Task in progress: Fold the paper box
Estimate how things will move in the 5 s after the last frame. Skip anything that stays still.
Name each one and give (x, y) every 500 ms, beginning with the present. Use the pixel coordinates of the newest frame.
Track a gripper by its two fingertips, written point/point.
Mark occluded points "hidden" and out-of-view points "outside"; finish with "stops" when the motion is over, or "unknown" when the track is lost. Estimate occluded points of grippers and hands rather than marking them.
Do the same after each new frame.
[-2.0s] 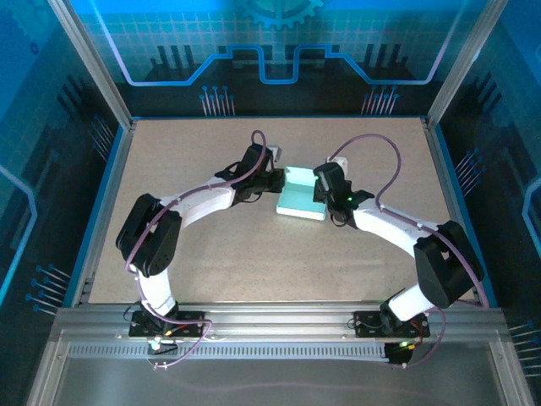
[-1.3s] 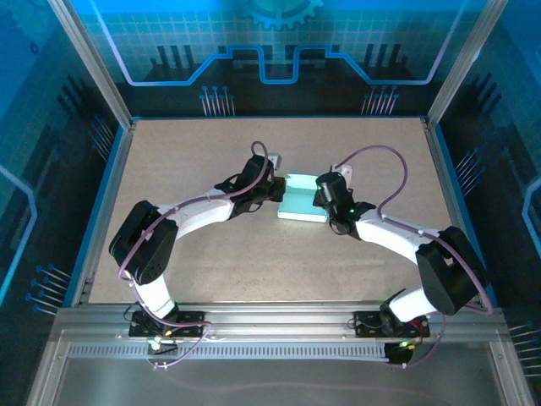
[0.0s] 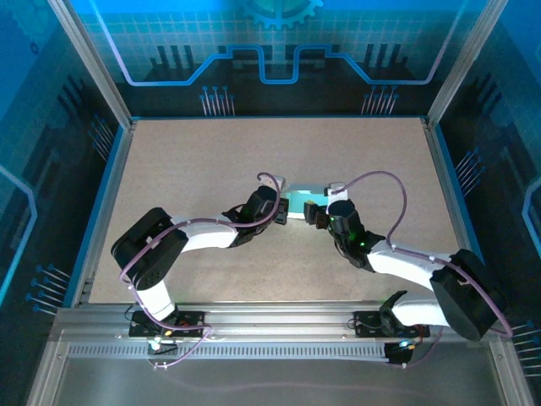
robot's left gripper: (285, 201)/(285, 201) (285, 201)/(285, 201) (280, 200)/(290, 203) (265, 209)/(286, 217) (247, 197)/(273, 199) (264, 199)/(282, 193) (272, 206)/(280, 202) (273, 206)/(279, 203) (269, 201)/(279, 196) (271, 202)/(277, 199) (273, 200)/(275, 199)
robot's right gripper: (310, 202)/(333, 199) (326, 197)/(354, 194) (320, 199)/(343, 210) (321, 207)/(336, 218) (318, 200)/(329, 206) (314, 190)/(327, 194) (317, 196)/(328, 200) (320, 201)/(323, 202) (318, 193)/(327, 197) (319, 194)/(329, 198) (316, 194)/(330, 201)

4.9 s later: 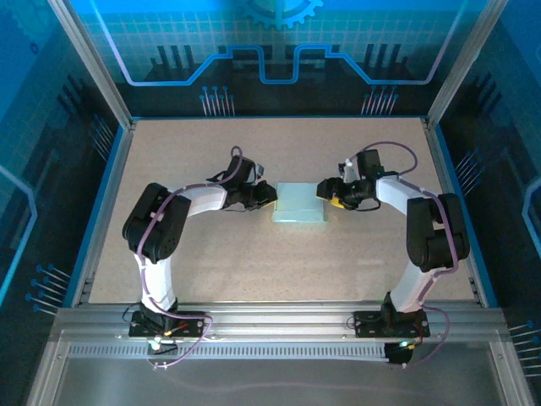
light blue paper box: (299, 202) (298, 199) (298, 195) (297, 193) (308, 175) (309, 171) (308, 176) (308, 176) (309, 180) (309, 196) (303, 212)
robot's left gripper: (273, 200)/(276, 199) (271, 199)/(273, 198) (270, 199)/(273, 198) (258, 201)/(274, 194) (259, 184)/(282, 203) (276, 176)/(288, 199) (281, 176)/(290, 194) (283, 179)/(288, 190) (284, 181)/(288, 190) (286, 198)/(290, 208) (283, 217)/(286, 229)
robot's right gripper: (317, 195)/(331, 202) (313, 192)/(326, 200) (312, 193)/(318, 198) (314, 191)/(319, 196) (327, 175)/(331, 181) (330, 171)/(334, 178) (330, 176)/(334, 184) (330, 176)/(333, 184) (329, 174)/(334, 186) (343, 160)/(351, 175) (348, 177)/(368, 179)

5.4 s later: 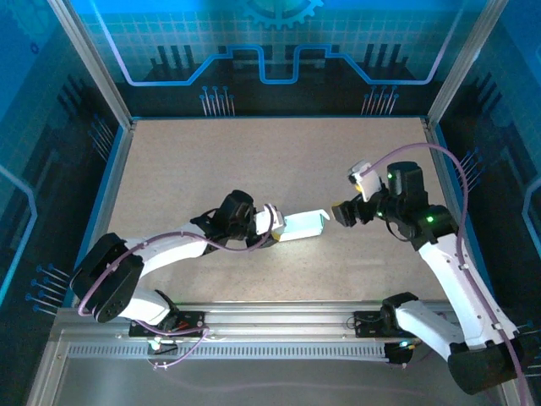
light blue paper box: (298, 226) (296, 225) (295, 225) (295, 225) (295, 225) (295, 224) (296, 224) (294, 225) (291, 226) stops
robot's left gripper: (274, 225)/(278, 236) (271, 224)/(275, 235) (272, 223)/(275, 234) (272, 222)/(275, 234) (273, 222)/(276, 234) (272, 222)/(276, 234) (273, 221)/(276, 233) (273, 219)/(277, 231) (270, 207)/(280, 229) (255, 197)/(278, 217) (251, 222)/(267, 227)
robot's right gripper: (335, 205)/(356, 188) (317, 220)/(325, 207) (318, 211)/(323, 205) (320, 208)/(321, 208) (320, 212)/(324, 208) (324, 212)/(324, 212) (321, 212)/(322, 212) (320, 213)/(321, 212) (317, 214)/(317, 214) stops

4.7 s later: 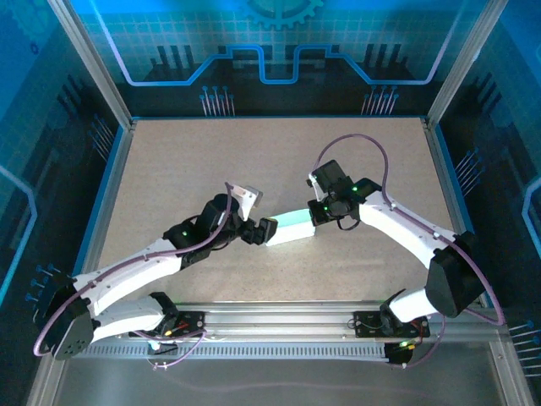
robot's left gripper: (252, 209)/(274, 221) (254, 221)/(266, 224) (259, 222)/(264, 223) (262, 223)/(262, 223) (264, 220)/(264, 220) (265, 218)/(265, 218) (265, 223)/(265, 223) (262, 224)/(277, 223) (261, 218)/(276, 212) (262, 226)/(270, 221) (263, 225)/(269, 221)
robot's right gripper: (316, 214)/(316, 213) (315, 214)/(316, 214) (315, 214)/(316, 214) (315, 214)/(316, 214) (317, 214)/(317, 214) (317, 215)/(318, 215) (316, 214)/(317, 214) (315, 215)/(316, 215) (315, 215)/(315, 215) (314, 215)/(315, 215) (303, 219)/(321, 210)

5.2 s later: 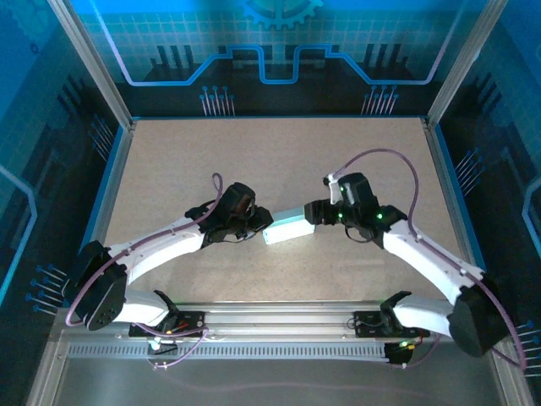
robot's left gripper: (263, 225)/(269, 221) (264, 224)/(270, 220) (265, 223)/(270, 220) (265, 221)/(272, 217) (266, 221)/(274, 216) (256, 230)/(269, 223) (264, 221)/(269, 218) (266, 218)/(268, 217) (253, 225)/(272, 216) (270, 195)/(292, 210) (291, 191)/(299, 216)
robot's right gripper: (307, 209)/(326, 205) (307, 212)/(318, 214) (312, 212)/(318, 214) (313, 210)/(319, 212) (313, 210)/(322, 214) (313, 211)/(323, 215) (311, 208)/(317, 211) (315, 206)/(316, 207) (311, 201)/(322, 206) (317, 194)/(335, 202) (332, 196)/(350, 205)

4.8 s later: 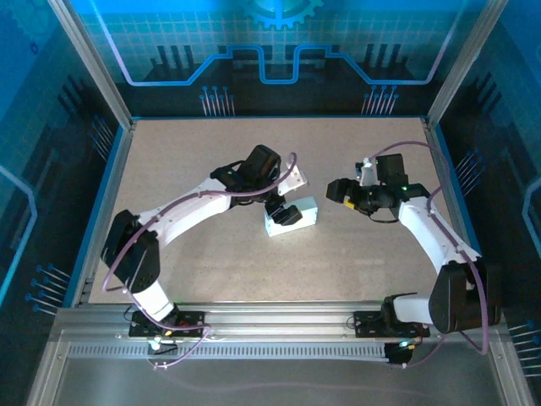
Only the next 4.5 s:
light blue paper box: (291, 217) (291, 217) (290, 210) (290, 204) stops
robot's left gripper: (287, 188)/(299, 214) (292, 199)/(297, 217) (289, 206)/(291, 217) (284, 196)/(285, 208) (287, 188)/(284, 206) (281, 190)/(282, 219) (226, 185)/(249, 204) (185, 194)/(213, 198) (175, 190)/(203, 190) (177, 190)/(204, 190)
robot's right gripper: (327, 194)/(345, 203) (333, 197)/(351, 206) (337, 197)/(355, 206) (337, 202)/(354, 211) (339, 202)/(355, 212) (339, 199)/(358, 209) (358, 188)/(386, 192) (358, 197)/(386, 197) (348, 195)/(375, 190) (347, 193)/(375, 188)

